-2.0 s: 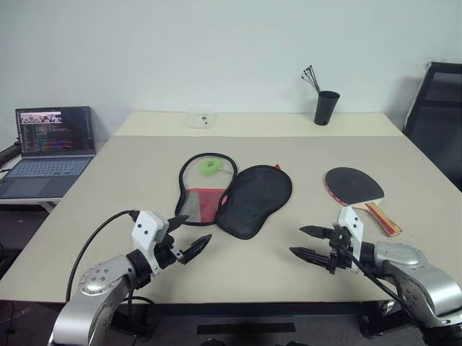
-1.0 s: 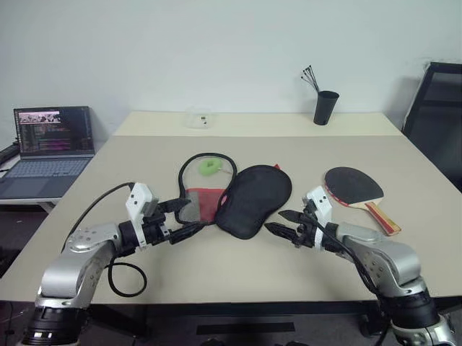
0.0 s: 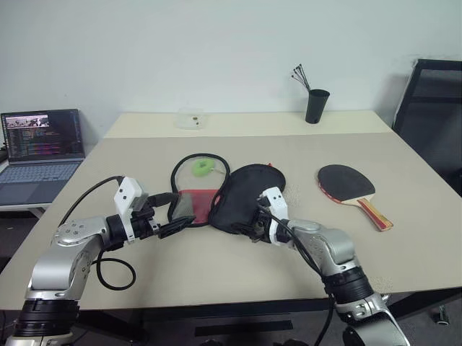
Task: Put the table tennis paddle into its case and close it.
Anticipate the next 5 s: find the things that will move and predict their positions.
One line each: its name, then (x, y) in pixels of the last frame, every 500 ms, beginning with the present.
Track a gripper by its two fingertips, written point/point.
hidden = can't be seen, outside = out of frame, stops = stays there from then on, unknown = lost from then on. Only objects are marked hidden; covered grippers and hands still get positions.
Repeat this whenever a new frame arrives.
table tennis paddle: (351, 190) (351, 190) (351, 190) (351, 190) (351, 190) (350, 190) (347, 190) (345, 188) (345, 186) (293, 177) (284, 181)
red and black paddle case: (224, 195) (227, 195) (240, 195) (253, 196) (261, 197) (261, 197) (258, 197) stops
green ring zipper charm: (203, 167) (205, 167) (214, 170) (222, 173) (228, 175) (228, 175) (225, 175) stops
left gripper: (196, 217)/(180, 195) (199, 220)/(184, 196) (208, 225)/(194, 200) (218, 229)/(204, 204) (226, 232)/(213, 206) (236, 227)/(224, 200) (258, 210)/(250, 181) (254, 216)/(246, 187) (245, 222)/(235, 194) (238, 216)/(226, 189) (236, 214)/(223, 187)
right gripper: (232, 226)/(250, 214) (249, 216)/(254, 212) (267, 214)/(272, 210) (285, 212)/(290, 209) (303, 206)/(314, 199) (340, 194)/(362, 185) (357, 210)/(379, 204) (347, 205)/(365, 198) (350, 204)/(362, 200) (299, 197)/(309, 193) (288, 203)/(298, 199)

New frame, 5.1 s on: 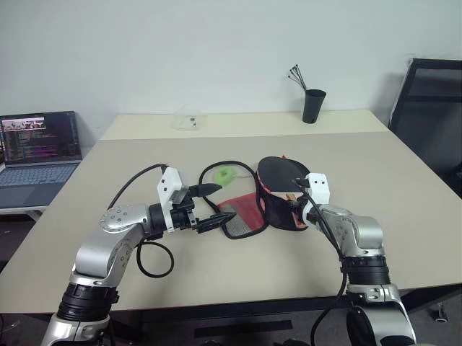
table tennis paddle: (284, 182) (285, 183) (284, 185) (285, 185) (289, 185) (295, 187) (294, 186) (288, 185) (288, 185) (287, 185) (279, 186)
red and black paddle case: (258, 197) (258, 197) (258, 197) (258, 197) (262, 197) (268, 196) (286, 190) (288, 192) (288, 192) (287, 192) (279, 191)
left gripper: (236, 213)/(222, 187) (236, 214)/(222, 188) (232, 215)/(217, 190) (209, 213)/(194, 196) (202, 205)/(199, 203) (224, 203)/(222, 201) (271, 171)/(269, 169) (287, 172)/(285, 170) (235, 187)/(233, 185) (224, 184)/(222, 182) (217, 196)/(216, 194)
right gripper: (287, 205)/(297, 200) (279, 203)/(295, 196) (271, 200)/(294, 190) (280, 199)/(301, 182) (293, 206)/(307, 180) (295, 203)/(309, 177) (330, 199)/(349, 177) (338, 196)/(362, 180) (309, 192)/(331, 184) (296, 198)/(318, 195) (287, 200)/(300, 198)

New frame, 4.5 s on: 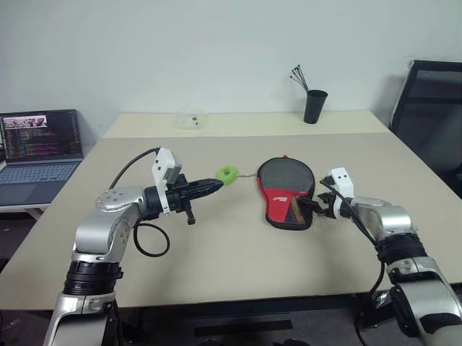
table tennis paddle: (287, 185) (279, 186) (267, 190) (241, 209) (241, 229) (242, 235) stops
red and black paddle case: (287, 192) (279, 191) (267, 195) (241, 216) (241, 238) (242, 244) stops
green ring zipper charm: (227, 174) (222, 176) (214, 178) (200, 185) (203, 190) stops
left gripper: (224, 184)/(222, 182) (217, 196)/(216, 194) (211, 212)/(210, 210) (206, 243)/(205, 241) (204, 251)/(203, 249) (203, 252)/(202, 250) (202, 252)/(201, 250) (199, 220)/(197, 218) (204, 199)/(192, 191) (213, 192)/(193, 182) (215, 194)/(201, 187)
right gripper: (296, 198)/(318, 195) (287, 200)/(300, 198) (275, 205)/(281, 204) (250, 225)/(256, 224) (250, 247)/(255, 246) (252, 253)/(259, 251) (256, 257)/(272, 249) (245, 242)/(258, 217) (230, 241)/(245, 217) (224, 241)/(239, 217) (225, 236)/(242, 214)

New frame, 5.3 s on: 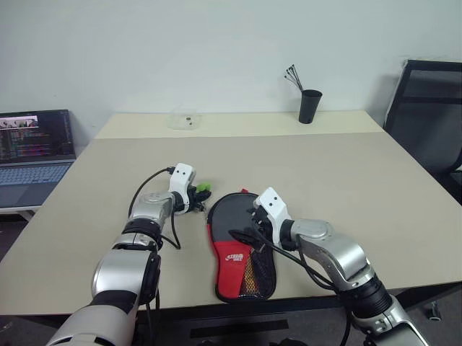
green ring zipper charm: (200, 191) (208, 187) (224, 188) hidden hidden hidden (286, 211) stops
left gripper: (212, 192)/(206, 189) (217, 190)/(212, 186) (230, 190)/(225, 186) (252, 198)/(250, 194) (274, 206)/(273, 201) (290, 210)/(289, 191) (292, 187)/(275, 177) (258, 214)/(246, 192) (261, 234)/(253, 210) (263, 236)/(256, 213) (265, 236)/(258, 212)
right gripper: (229, 231)/(246, 210) (228, 247)/(245, 225) (227, 249)/(244, 227) (225, 252)/(242, 231) (223, 256)/(240, 234) (222, 257)/(239, 235) (226, 256)/(245, 233) (261, 240)/(276, 214) (274, 222)/(287, 197) (282, 228)/(294, 203) (285, 223)/(294, 205)

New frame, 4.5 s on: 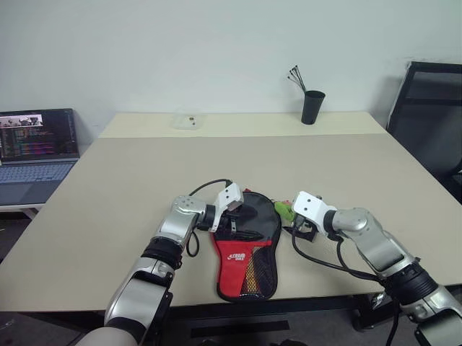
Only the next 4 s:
green ring zipper charm: (287, 211) (289, 210) (291, 209) (299, 220) (303, 255) (304, 295) (299, 325) (281, 332) (271, 319)
left gripper: (263, 236)/(256, 213) (265, 236)/(258, 212) (267, 236)/(261, 212) (270, 236)/(263, 212) (272, 238)/(265, 214) (275, 238)/(268, 215) (278, 239)/(271, 215) stops
right gripper: (282, 228)/(294, 203) (285, 223)/(294, 205) (288, 218)/(294, 208) (298, 227)/(302, 221) (303, 264)/(308, 256) (304, 308)/(309, 296) (304, 339)/(306, 321) (301, 343)/(298, 318) (297, 334)/(284, 308)

